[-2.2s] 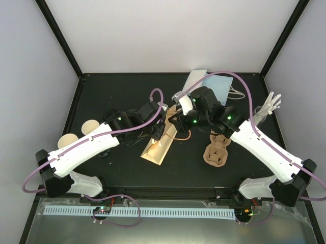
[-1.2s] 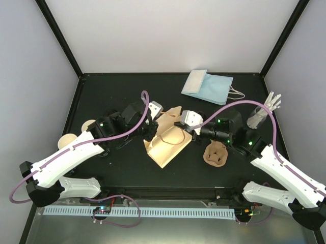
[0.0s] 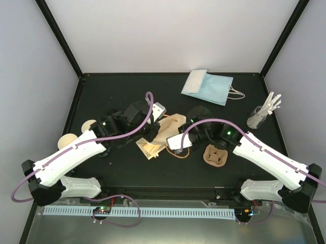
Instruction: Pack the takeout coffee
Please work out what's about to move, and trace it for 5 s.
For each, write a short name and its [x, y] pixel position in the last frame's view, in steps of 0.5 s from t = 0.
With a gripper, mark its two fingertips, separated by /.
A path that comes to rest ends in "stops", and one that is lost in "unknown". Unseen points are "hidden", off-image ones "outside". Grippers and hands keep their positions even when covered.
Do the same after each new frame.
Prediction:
brown paper bag: [162, 136] [164, 135] [166, 137] [168, 141] [166, 140] [165, 138] [162, 136] [161, 136] [163, 134] [166, 133] [164, 132]
left gripper: [160, 128]/[159, 131] [161, 127]/[160, 130] [162, 128]/[161, 131] [163, 129]/[162, 132] [163, 128]/[161, 131] [162, 127]/[161, 130] [160, 126]/[159, 129] [157, 126]/[155, 129] [156, 124]/[155, 127] [159, 123]/[157, 126] [161, 121]/[160, 124]
right gripper: [177, 130]/[178, 133] [178, 131]/[179, 134] [175, 126]/[176, 130] [172, 124]/[173, 127] [174, 129]/[175, 132] [173, 130]/[174, 133] [170, 129]/[171, 132] [169, 130]/[170, 133] [167, 129]/[168, 133] [165, 125]/[167, 129] [163, 124]/[164, 128]

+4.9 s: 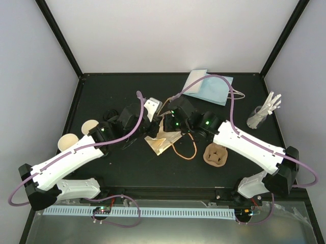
brown paper bag: [165, 132] [163, 131] [162, 131] [165, 132] [167, 128] [165, 125] [164, 122] [165, 123] [163, 123] [160, 121] [164, 121]
left gripper: [161, 121]/[160, 124] [161, 119]/[159, 122] [160, 117]/[158, 120] [159, 117]/[158, 120] [159, 115]/[157, 118] [157, 111]/[156, 114] [156, 107]/[155, 110] [160, 107]/[159, 109] [159, 105]/[158, 108] [157, 102]/[156, 105] [158, 102]/[157, 104]
right gripper: [162, 124]/[164, 128] [166, 125]/[167, 128] [168, 125]/[169, 128] [168, 119]/[169, 122] [165, 111]/[166, 114] [166, 114]/[167, 117] [167, 121]/[167, 124] [164, 127]/[164, 130] [160, 127]/[161, 130] [158, 127]/[159, 131] [159, 129]/[159, 133]

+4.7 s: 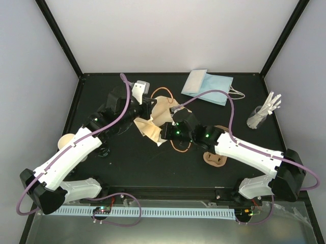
brown paper bag: [160, 119] [166, 122] [171, 124] [171, 124] [177, 124] [179, 126] [180, 128] [181, 128] [178, 129] stops
left gripper: [157, 101]/[156, 103] [159, 102]/[158, 105] [161, 105]/[160, 107] [160, 109]/[159, 111] [162, 111]/[161, 113] [162, 111]/[161, 114] [162, 111]/[161, 114] [162, 111]/[160, 113] [161, 108]/[160, 111] [163, 108]/[162, 111] [164, 110]/[163, 112]
right gripper: [158, 129]/[159, 132] [159, 130]/[159, 133] [160, 130]/[161, 133] [163, 126]/[164, 129] [165, 123]/[167, 127] [168, 126]/[170, 129] [170, 129]/[173, 131] [172, 130]/[175, 132] [176, 132]/[179, 134] [176, 126]/[178, 129] [177, 117]/[179, 120]

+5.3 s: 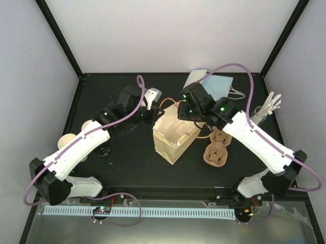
brown paper bag: [177, 131] [176, 130] [169, 121] [169, 121] [169, 121] [169, 121] [169, 121] [169, 121] [169, 120] [169, 120] [167, 116]
left gripper: [165, 111]/[164, 113] [163, 110]/[162, 113] [159, 103]/[158, 107] [155, 105]/[154, 110] [152, 117]/[151, 122] [150, 131]/[148, 136] [147, 145]/[146, 149] [153, 146]/[153, 150] [159, 146]/[159, 149] [161, 146]/[162, 149] [161, 143]/[161, 146]
right gripper: [178, 111]/[179, 115] [185, 97]/[186, 101] [197, 95]/[197, 101] [195, 103]/[195, 108] [198, 109]/[198, 115] [202, 116]/[201, 121] [205, 122]/[205, 128] [208, 126]/[206, 135] [199, 127]/[198, 133] [191, 129]/[191, 132] [186, 125]/[187, 128]

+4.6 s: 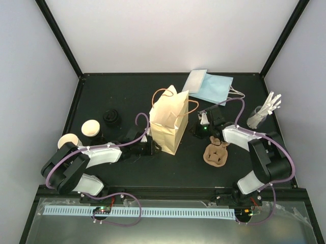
brown paper bag: [169, 120] [166, 114] [164, 109] stops
left gripper: [161, 146]/[161, 149] [160, 142]/[161, 145] [160, 138]/[160, 141] [157, 142]/[156, 145] [153, 146]/[153, 150] [156, 154]/[155, 157] [155, 154]/[155, 157] [155, 155]/[154, 158] [155, 155]/[155, 158] [156, 155]/[156, 158] [159, 157]/[159, 160]
right gripper: [191, 130]/[191, 133] [185, 124]/[185, 127] [179, 118]/[180, 121] [190, 119]/[189, 125] [200, 121]/[199, 129] [213, 129]/[212, 137] [212, 131]/[211, 140] [209, 133]/[209, 140] [206, 132]/[209, 138] [201, 134]/[204, 140] [196, 138]/[199, 143]

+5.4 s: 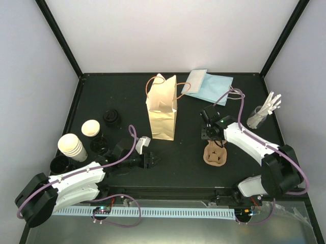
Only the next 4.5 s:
brown pulp cup carrier: [217, 146] [216, 145] [217, 145] [217, 145] [217, 145] [211, 146] [198, 155] [199, 153] [203, 148] [221, 143]
brown pulp cup carrier: [217, 146] [216, 146] [217, 146] [217, 145] [217, 145] [210, 147] [196, 156] [192, 159] [191, 161] [189, 163]
left gripper: [161, 158]/[160, 161] [161, 158]/[160, 161] [161, 158]/[160, 161] [161, 158]/[160, 161] [161, 158]/[160, 161] [163, 157]/[163, 160] [178, 153]/[176, 159] [182, 152]/[180, 157] [182, 152]/[181, 155] [179, 153]/[179, 157]
right gripper: [203, 136]/[209, 139] [204, 136]/[209, 139] [204, 135]/[209, 138] [204, 135]/[208, 137] [205, 135]/[209, 137] [204, 135]/[206, 137] [196, 142]/[198, 145] [196, 141]/[198, 145] [199, 139]/[201, 142] [216, 139]/[218, 142]

